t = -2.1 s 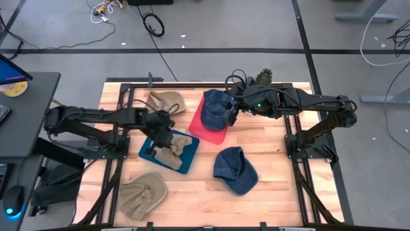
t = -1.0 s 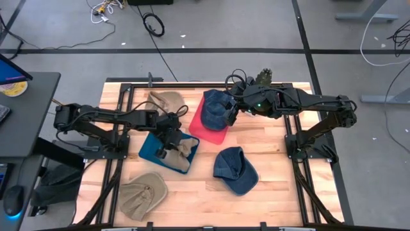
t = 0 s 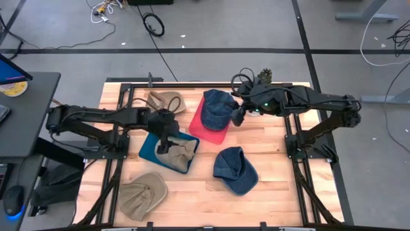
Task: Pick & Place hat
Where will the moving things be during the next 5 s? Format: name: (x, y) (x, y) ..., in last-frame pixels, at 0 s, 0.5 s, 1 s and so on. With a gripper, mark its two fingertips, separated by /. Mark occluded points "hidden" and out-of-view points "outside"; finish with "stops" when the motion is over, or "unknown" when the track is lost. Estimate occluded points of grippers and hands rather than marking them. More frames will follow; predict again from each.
blue denim cap: (235, 171) (235, 171) (235, 171) (236, 170) (236, 170) (236, 168) (232, 153) (229, 147) (226, 148) (221, 147) (218, 145)
robot's left gripper: (180, 133)/(179, 144) (189, 114)/(189, 124) (191, 112)/(191, 122) (191, 112)/(191, 122) (191, 112)/(191, 122) (191, 112)/(191, 122) (192, 111)/(191, 122) (197, 107)/(196, 119) (197, 112)/(194, 125) (196, 115)/(193, 128) (201, 120)/(197, 130)
robot's right gripper: (225, 102)/(231, 94) (248, 131)/(254, 125) (253, 161)/(258, 155) (251, 169)/(256, 163) (252, 169)/(254, 167) (253, 165)/(253, 165) (251, 156)/(251, 156) (249, 150)/(249, 150) (243, 151)/(243, 151) (237, 146)/(237, 146) (233, 147)/(233, 147)

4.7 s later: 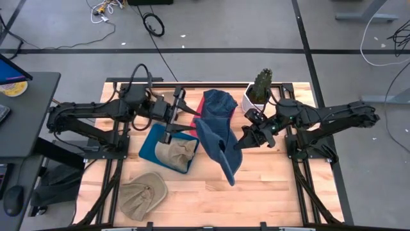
blue denim cap: (219, 146) (217, 144) (213, 144) (198, 116) (207, 104) (215, 107) (216, 112) (215, 117) stops
robot's left gripper: (200, 115)/(197, 128) (200, 121)/(199, 124) (198, 117)/(198, 119) (188, 97)/(188, 99) (192, 74)/(193, 75) (212, 94)/(213, 96) (214, 107)/(214, 109) (215, 110)/(215, 112) (210, 109)/(210, 111) (209, 110)/(209, 112) (211, 115)/(211, 117)
robot's right gripper: (235, 148)/(235, 148) (232, 144)/(232, 144) (238, 147)/(236, 147) (254, 149)/(249, 149) (253, 149)/(248, 148) (254, 148)/(250, 147) (249, 146)/(246, 144) (248, 129)/(249, 128) (253, 126)/(253, 126) (250, 128)/(250, 128) (249, 127)/(249, 127)

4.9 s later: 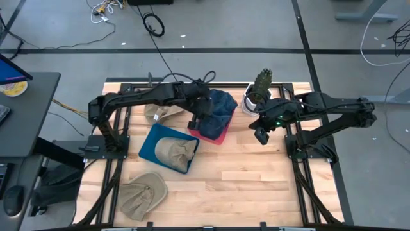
robot's left gripper: (210, 114)/(210, 116) (214, 110)/(213, 111) (216, 107)/(215, 108) (216, 105)/(216, 107) (222, 96)/(221, 104) (215, 79)/(217, 91) (190, 86)/(194, 96) (170, 101)/(176, 109) (169, 105)/(176, 110) (172, 106)/(178, 113) (175, 110)/(179, 118)
robot's right gripper: (250, 127)/(250, 127) (249, 127)/(249, 127) (249, 127)/(249, 127) (249, 127)/(249, 127) (249, 127)/(249, 127) (249, 126)/(249, 126) (249, 128)/(250, 128) (243, 127)/(243, 125) (241, 131)/(243, 122) stops

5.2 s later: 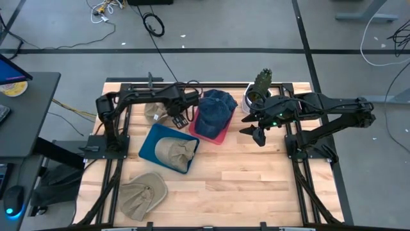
beige cap: (165, 105) (164, 105) (164, 103) (164, 87) (165, 67) (174, 60) (179, 58) (183, 56) (197, 64) (204, 68) (211, 76)
robot's left gripper: (171, 112)/(175, 120) (167, 114)/(170, 119) (167, 115)/(167, 115) (164, 96)/(165, 96) (158, 69)/(158, 69) (167, 70)/(167, 70) (171, 72)/(171, 72) (174, 74)/(174, 74) (189, 81)/(189, 82) (192, 84)/(192, 84) (196, 92)/(197, 94)
robot's right gripper: (240, 131)/(243, 122) (240, 131)/(242, 121) (239, 131)/(242, 121) (239, 131)/(242, 121) (236, 126)/(239, 116) (230, 106)/(235, 100) (222, 96)/(221, 93) (231, 83)/(222, 82) (229, 80)/(218, 79) (232, 77)/(223, 75) (231, 77)/(231, 77)

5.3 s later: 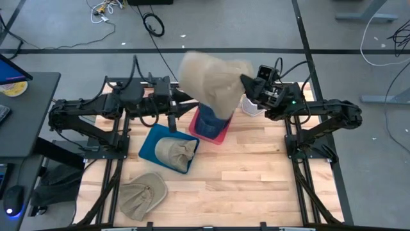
beige cap: (216, 82) (236, 91) (239, 94) (239, 94) (239, 94) (237, 91) (233, 96) (227, 102) (205, 112) (183, 125) (165, 138)
robot's left gripper: (197, 96)/(198, 102) (191, 94)/(195, 105) (193, 86)/(195, 86) (209, 92)/(212, 93) (216, 91)/(216, 92) (216, 95)/(216, 95) (215, 100)/(215, 100) (201, 103)/(200, 104) (181, 106)/(181, 106) (161, 121)/(161, 121) (153, 131)/(153, 131)
robot's right gripper: (240, 76)/(240, 75) (254, 80)/(253, 79) (252, 85)/(251, 84) (253, 86)/(253, 86) (253, 88)/(252, 87) (250, 88)/(249, 88) (261, 99)/(245, 92) (259, 105)/(237, 97) (258, 113)/(240, 109) (234, 125)/(229, 120) (232, 129)/(229, 122)

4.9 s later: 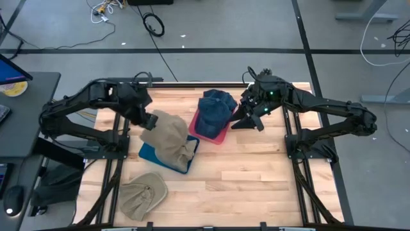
beige cap: (176, 153) (176, 153) (177, 154) (177, 154) (178, 154) (179, 155) (180, 155) (178, 152) (188, 148) stops
beige cap: (165, 136) (165, 146) (176, 146) (175, 147) (176, 148) (178, 149) (177, 150) (175, 148) (184, 146) stops
teal tray: (169, 149) (169, 149) (170, 150) (170, 150) (171, 150) (173, 152) (174, 152) (173, 148) (184, 146) stops
robot's left gripper: (154, 127)/(154, 127) (156, 137)/(156, 138) (168, 141)/(169, 141) (166, 143)/(166, 143) (166, 141)/(167, 141) (170, 141)/(170, 141) (165, 144)/(165, 144) (162, 140)/(162, 140) (173, 139)/(173, 139) (174, 142)/(174, 142) (165, 139)/(170, 141)

